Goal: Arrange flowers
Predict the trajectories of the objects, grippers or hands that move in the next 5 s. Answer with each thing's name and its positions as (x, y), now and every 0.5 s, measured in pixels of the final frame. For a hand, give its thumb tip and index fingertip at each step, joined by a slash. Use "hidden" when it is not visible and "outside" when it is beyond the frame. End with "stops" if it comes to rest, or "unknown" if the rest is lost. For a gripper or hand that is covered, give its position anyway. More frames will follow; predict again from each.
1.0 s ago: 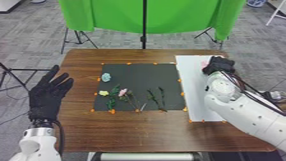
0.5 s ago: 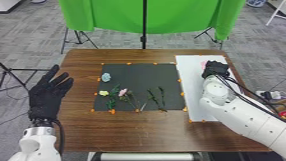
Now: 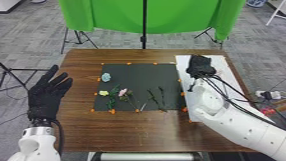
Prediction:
small pink flower: (217, 73) (217, 73) (217, 73) hidden hidden hidden (210, 80) hidden hidden hidden (153, 87)
left hand: (56, 66)/(66, 74) (58, 65)/(68, 73) (59, 65)/(69, 73) (60, 66)/(70, 74) (62, 66)/(71, 74) (65, 63)/(75, 71) (65, 62)/(75, 71) (65, 63)/(75, 72) (67, 64)/(76, 72) stops
right hand: (190, 75)/(187, 71) (160, 88)/(157, 84) (154, 90)/(150, 86) (182, 75)/(177, 72) (203, 69)/(197, 67) (212, 76)/(207, 74) (212, 77)/(208, 73) (180, 80)/(176, 75) (151, 86)/(147, 83) (154, 87)/(151, 84) (161, 80)/(155, 78)

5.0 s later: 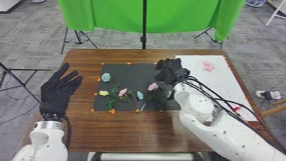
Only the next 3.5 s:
large pink flower: (207, 66) (207, 66) hidden hidden (183, 79) (170, 93) (169, 98) (169, 98)
left hand: (67, 64)/(76, 72) (70, 62)/(79, 71) (70, 61)/(79, 69) (69, 62)/(79, 70) (70, 63)/(79, 71) (71, 65)/(80, 73) (73, 67)/(82, 75) (75, 67)/(84, 75)
right hand: (161, 80)/(155, 78) (198, 69)/(193, 65) (204, 70)/(201, 67) (198, 72)/(194, 68) (185, 80)/(181, 76) (173, 93)/(168, 88) (180, 72)/(180, 76) (182, 56)/(183, 65)

